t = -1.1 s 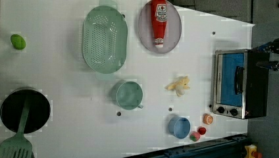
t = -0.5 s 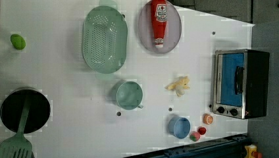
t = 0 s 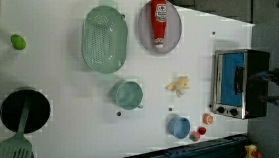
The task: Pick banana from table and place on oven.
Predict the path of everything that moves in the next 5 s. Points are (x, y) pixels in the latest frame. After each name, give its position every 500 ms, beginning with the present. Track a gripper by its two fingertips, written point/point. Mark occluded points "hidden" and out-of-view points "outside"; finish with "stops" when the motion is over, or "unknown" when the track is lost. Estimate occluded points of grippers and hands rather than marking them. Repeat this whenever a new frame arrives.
peeled toy banana: (179, 86) (179, 86) (179, 86) (179, 86) (179, 86) (183, 82) (213, 79) (254, 77) (275, 77) (274, 79) (268, 84)
black two-finger gripper: (248, 77)/(258, 98) (204, 78)/(216, 94) (187, 77)/(198, 92) (177, 80)/(186, 92) (167, 85)/(175, 93) (172, 84)/(176, 88) (202, 81)/(207, 87) (242, 80)/(248, 88) (269, 78)/(273, 85) (267, 81)/(272, 86) (263, 84)/(268, 90)

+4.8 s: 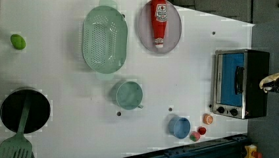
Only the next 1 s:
peeled toy banana: (271, 82) (265, 86) (265, 86)

